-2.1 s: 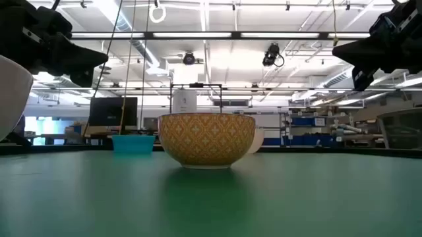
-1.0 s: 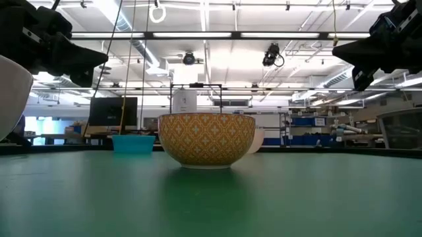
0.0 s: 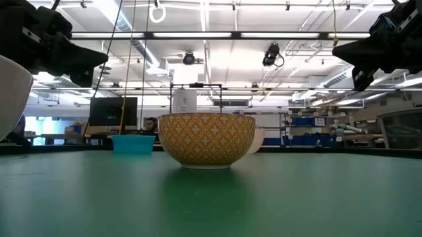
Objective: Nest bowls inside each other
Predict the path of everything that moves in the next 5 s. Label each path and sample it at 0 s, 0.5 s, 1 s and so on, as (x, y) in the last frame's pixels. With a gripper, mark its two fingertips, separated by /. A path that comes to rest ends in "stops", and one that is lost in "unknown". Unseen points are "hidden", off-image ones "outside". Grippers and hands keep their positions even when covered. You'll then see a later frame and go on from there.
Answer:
pale pink bowl: (241, 140) (241, 140) (241, 140) (241, 140) (238, 137) (229, 128) (220, 119) (195, 83) (134, 22) (45, 37) (9, 74)
robot's left gripper: (105, 58)/(105, 58) (105, 57)/(105, 57) (109, 56)/(109, 56) (116, 78)/(116, 78) (123, 95)/(122, 92) (125, 94)/(124, 90) (127, 88)/(126, 87) (137, 58)/(136, 55) (125, 76)/(130, 74) (111, 103)/(117, 103) (109, 108)/(115, 107)
robot's right gripper: (334, 52)/(333, 53) (334, 52)/(333, 53) (338, 19)/(337, 20) (317, 50)/(317, 53) (264, 74)/(269, 78) (230, 122)/(235, 121) (231, 135)/(231, 135) (189, 73)/(189, 73) outside outside outside

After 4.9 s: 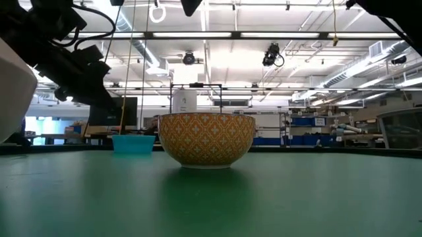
pale pink bowl: (9, 76) (8, 66) (8, 61) stops
off-white bowl: hidden hidden hidden hidden hidden hidden hidden hidden hidden (411, 68) (260, 49)
robot's left gripper: (110, 107)/(116, 106) (108, 110)/(113, 110) (106, 115)/(111, 115) (117, 110)/(120, 108) (142, 48)/(137, 41) (161, 45)/(156, 37) (163, 39)/(157, 33) (159, 62)/(153, 56) (161, 64)/(156, 59) (162, 61)/(159, 56) (164, 66)/(165, 60)
robot's right gripper: outside outside (158, 45)/(169, 49) (252, 44)/(257, 52) (382, 31)/(369, 59) outside outside outside outside outside (271, 51)/(272, 51)

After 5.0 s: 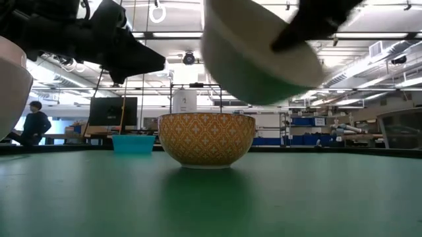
off-white bowl: (260, 49) (216, 45) (189, 62) (171, 37) (113, 35) (41, 9) (11, 32) (7, 43) (7, 46) (7, 50) (7, 51)
robot's left gripper: (164, 66)/(165, 60) (163, 70)/(169, 56) (158, 71)/(167, 62) (159, 60)/(159, 59) (135, 52)/(135, 52) (43, 33)/(43, 33) outside outside outside (35, 54)/(2, 21) (125, 29)/(123, 21)
robot's right gripper: (271, 51)/(272, 51) (243, 41)/(244, 41) (218, 55)/(219, 55) outside outside outside (230, 27)/(242, 29) (208, 82)/(218, 88) (207, 90)/(216, 98) (198, 82)/(206, 93) (134, 108)/(146, 112)

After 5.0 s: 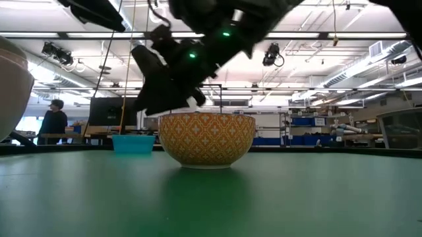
blue plastic bowl: (133, 144) (133, 144) (133, 144) (133, 144) (120, 144) (108, 144) (108, 144) (108, 144) (108, 144) (114, 144) (146, 145)
robot's left gripper: (125, 29)/(123, 21) (104, 68)/(105, 67) (102, 64)/(106, 62) (104, 65)/(109, 63) (106, 64)/(112, 61) (106, 65)/(112, 62) (108, 73)/(115, 71) (111, 88)/(117, 88) (133, 101)/(139, 102) (109, 125)/(115, 125) (128, 136)/(132, 134)
robot's right gripper: (134, 108)/(146, 112) (122, 122)/(131, 123) (132, 126)/(139, 126) (133, 122)/(139, 122) (131, 140)/(138, 139) (133, 120)/(141, 122) (162, 126)/(168, 128) (180, 78)/(185, 82) (217, 73)/(221, 82) (215, 67)/(219, 76) (215, 61)/(218, 71)

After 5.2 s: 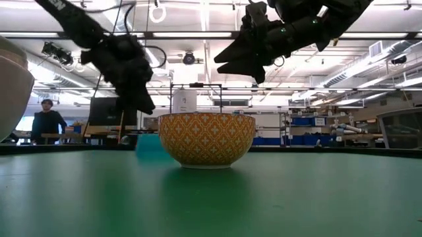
blue plastic bowl: (158, 145) (179, 146) (179, 146) (183, 146) (205, 147) (231, 147) (258, 147) stops
orange patterned bowl: (206, 140) (206, 140) (206, 140) (206, 140) (206, 140) (206, 140) (206, 140) (206, 140) (200, 132) (216, 136) (223, 139)
robot's left gripper: (151, 114)/(154, 109) (144, 120)/(144, 115) (156, 122)/(153, 119) (168, 145)/(165, 146) (176, 138)/(172, 141) (209, 73)/(202, 76) (201, 91)/(198, 91) (216, 107)/(217, 106) (223, 142)/(225, 145) (216, 149)/(218, 151) (230, 124)/(233, 124)
robot's right gripper: (215, 60)/(218, 70) (221, 106)/(227, 112) (208, 138)/(215, 141) (196, 135)/(205, 139) (197, 126)/(204, 132) (210, 65)/(212, 76) (250, 97)/(257, 103) (292, 140)/(300, 144) (284, 143)/(295, 153) (287, 147)/(299, 159) (287, 147)/(299, 159)

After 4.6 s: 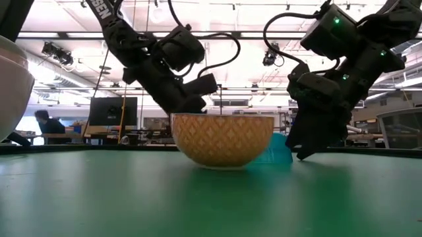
blue plastic bowl: (258, 147) (258, 147) (256, 147) (245, 147) (239, 147) (235, 147) (229, 139) (231, 111) (234, 120) (239, 130) (248, 127)
robot's left gripper: (217, 146)/(219, 148) (236, 117)/(239, 116) (236, 148)/(240, 148) (235, 146)/(238, 145) (212, 121)/(213, 119) (205, 153)/(198, 157) (211, 147)/(205, 155) (207, 123)/(206, 111) (208, 140)/(214, 120) (209, 138)/(218, 118) (220, 128)/(226, 113)
robot's right gripper: (287, 147)/(299, 159) (287, 147)/(299, 159) (276, 131)/(286, 150) (250, 77)/(252, 108) (266, 122)/(268, 132) (266, 161)/(262, 156) (251, 142)/(250, 142) (244, 83)/(247, 112) (253, 103)/(269, 136) (248, 94)/(260, 127) (245, 89)/(251, 116)

